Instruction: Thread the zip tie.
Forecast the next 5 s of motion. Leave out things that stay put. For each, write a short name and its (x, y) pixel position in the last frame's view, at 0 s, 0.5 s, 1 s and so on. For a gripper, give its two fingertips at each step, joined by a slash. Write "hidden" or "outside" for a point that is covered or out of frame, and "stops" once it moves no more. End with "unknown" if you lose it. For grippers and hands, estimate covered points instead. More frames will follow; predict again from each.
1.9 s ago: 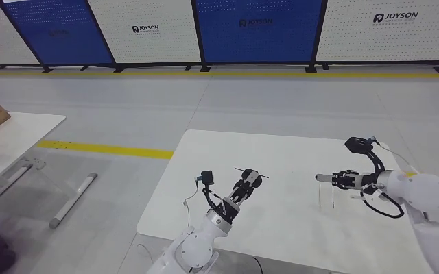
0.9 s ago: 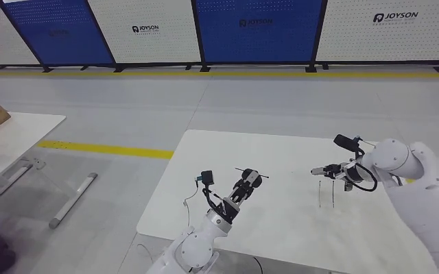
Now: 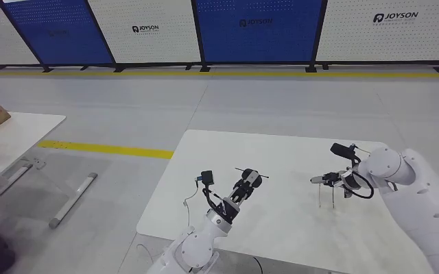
robot's right gripper: (311, 180)/(345, 192) (314, 182)/(347, 191) (317, 188)/(346, 194) (321, 191)/(359, 186) (318, 191)/(353, 189) (320, 188)/(357, 191) (320, 188)/(355, 192) (323, 190)/(348, 195) (324, 190)/(344, 195) (324, 194)/(339, 198) (324, 194)/(337, 197)

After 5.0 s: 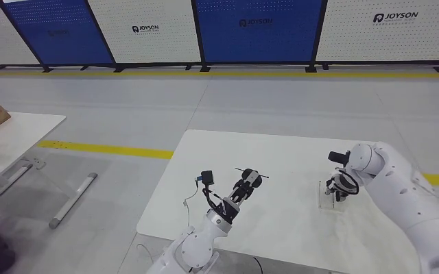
black zip tie: (333, 195) (333, 192) (333, 189) (336, 186) (342, 182) (347, 179) (348, 178) (348, 178) (351, 168) (343, 163) (333, 161)
robot's left gripper: (257, 169)/(257, 169) (257, 169)/(257, 169) (257, 169)/(257, 169) (257, 169)/(257, 169) (257, 169)/(257, 169) (257, 169)/(257, 169) (257, 169)/(257, 169) (257, 169)/(257, 169) (257, 169)/(257, 169) (257, 169)/(257, 169) (266, 161)/(266, 161)
robot's right gripper: (324, 194)/(337, 197) (328, 196)/(334, 198) (331, 194)/(331, 194) (331, 185)/(332, 185) (344, 178)/(344, 178) (344, 178)/(344, 178) (344, 178)/(344, 178) (344, 178)/(344, 178) (347, 167)/(347, 167) (336, 166)/(336, 166) (336, 166)/(336, 166)

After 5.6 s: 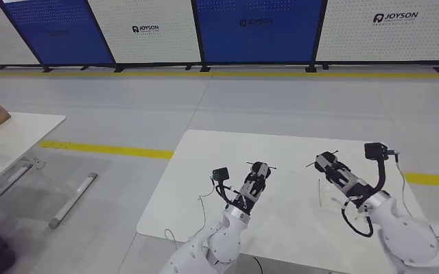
black zip tie: (322, 159) (311, 161) (301, 164) (297, 165) (299, 165) (299, 164) (295, 165) (292, 165) (295, 166) (296, 166) (293, 166)
robot's right gripper: (316, 157)/(316, 157) (314, 156)/(314, 156) (292, 162)/(292, 162) (292, 162)/(292, 162) (297, 161)/(297, 161) (293, 162)/(293, 162) (286, 161)/(287, 161) (287, 162)/(287, 162) (290, 161)/(290, 161) (292, 163)/(293, 163) (289, 163)/(289, 163)

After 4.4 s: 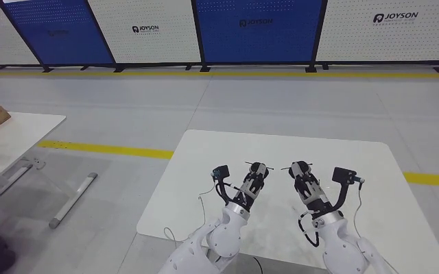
black zip tie: (297, 166) (294, 166) (289, 166) (288, 165) (287, 165) (287, 165) (282, 166) stops
robot's right gripper: (292, 163)/(293, 163) (290, 163)/(290, 163) (286, 163)/(286, 163) (285, 161)/(285, 162) (284, 162)/(284, 162) (284, 162)/(284, 162) (279, 164)/(279, 164) (280, 163)/(280, 163) (279, 164)/(290, 167) (282, 166)/(283, 166) (278, 167)/(278, 167)

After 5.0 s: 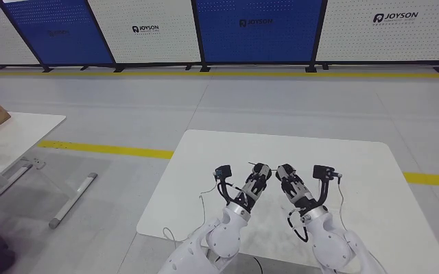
robot's left gripper: (268, 163)/(268, 163) (263, 162)/(264, 162) (265, 164)/(268, 164) (259, 167)/(276, 167) (268, 165)/(269, 165) (271, 166)/(271, 166) (267, 164)/(267, 164) (267, 164)/(268, 164) (270, 165)/(270, 165) stops
robot's right gripper: (278, 167)/(278, 167) (280, 166)/(280, 166) (281, 166)/(281, 167) (281, 167)/(281, 167) (281, 167)/(281, 167) (279, 167)/(279, 167) (276, 168)/(292, 170) (278, 167)/(293, 169) (284, 167)/(284, 167) stops

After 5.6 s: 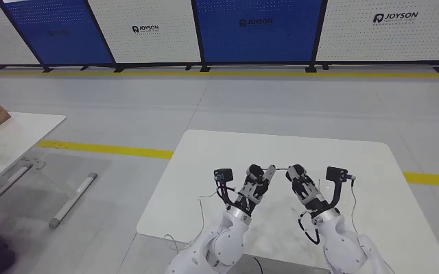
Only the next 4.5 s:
black zip tie: (264, 169) (264, 169) (260, 166) (254, 162) (257, 163) (259, 164) (262, 164) (265, 167) (267, 168) (269, 170)
black zip tie: (289, 169) (288, 169) (283, 164) (276, 158) (280, 159) (281, 160) (285, 162) (288, 164) (291, 167) (293, 168)
robot's left gripper: (258, 166)/(276, 165) (269, 165)/(269, 165) (260, 159)/(261, 159) (257, 157)/(257, 157) (260, 158)/(260, 158) (261, 159)/(261, 159) (265, 160)/(265, 160) (268, 162)/(269, 162) (272, 165)/(272, 165) (273, 166)/(273, 166)
robot's right gripper: (288, 167)/(289, 167) (288, 166)/(288, 166) (282, 167)/(297, 169) (283, 171)/(311, 174) (278, 175)/(310, 172) (272, 181)/(304, 173) (270, 181)/(298, 174) (275, 175)/(288, 171) stops

